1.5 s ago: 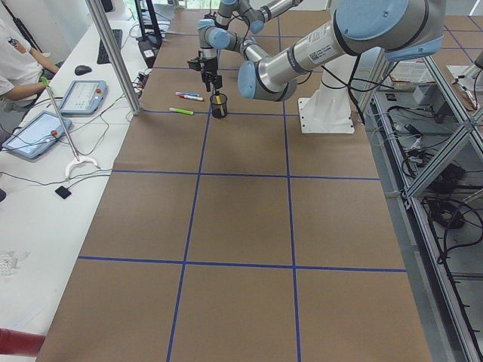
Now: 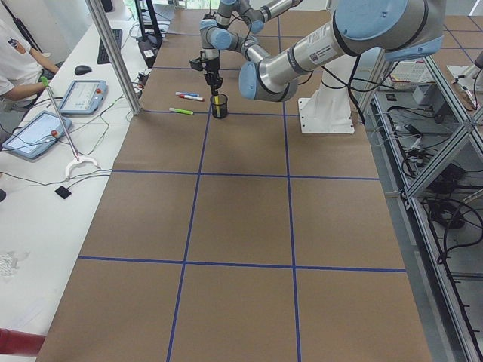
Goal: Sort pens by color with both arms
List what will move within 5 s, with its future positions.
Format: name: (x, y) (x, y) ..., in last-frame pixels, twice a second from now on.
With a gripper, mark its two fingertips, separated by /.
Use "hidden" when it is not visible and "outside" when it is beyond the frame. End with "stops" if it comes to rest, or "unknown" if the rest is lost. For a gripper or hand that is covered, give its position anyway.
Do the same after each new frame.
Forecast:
yellow marker pen: (218, 106) (216, 97) (209, 92) (194, 93) (180, 95) (174, 107) (170, 117) (172, 119) (175, 121) stops
robot's left gripper: (217, 96)/(214, 95) (216, 90)/(214, 89) (215, 76)/(213, 75) (207, 68)/(205, 66) (183, 90)/(182, 87) (171, 114)/(170, 110) (177, 115)/(176, 112) (182, 112)/(181, 104) (188, 109)/(188, 93) (198, 124)/(203, 111) (196, 161)/(207, 147)
robot's right gripper: (213, 55)/(217, 49) (213, 55)/(217, 49) (212, 56)/(216, 50) (210, 56)/(214, 50) (210, 54)/(214, 48) (210, 53)/(214, 48) (210, 54)/(214, 48) (210, 54)/(214, 48) (210, 54)/(214, 48) (208, 46)/(211, 40) (211, 27)/(212, 20)

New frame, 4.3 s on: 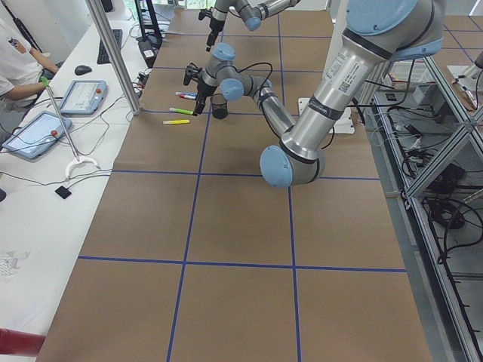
robot's left gripper: (194, 116)/(197, 102) (197, 142)/(206, 130) (203, 185)/(213, 168) (208, 199)/(216, 178) (210, 204)/(219, 184) (212, 210)/(221, 189) (210, 211)/(218, 190) (207, 214)/(215, 192) (209, 218)/(215, 196) (207, 218)/(215, 196) (208, 230)/(216, 207)
robot's right gripper: (208, 51)/(212, 45) (209, 35)/(211, 29) (215, 18)/(215, 13) (222, 18)/(221, 13) (224, 15)/(222, 10) (225, 14)/(223, 9) (226, 14)/(224, 9) (229, 14)/(227, 9) (229, 13)/(227, 8) (234, 13)/(232, 6) (235, 13)/(234, 8)

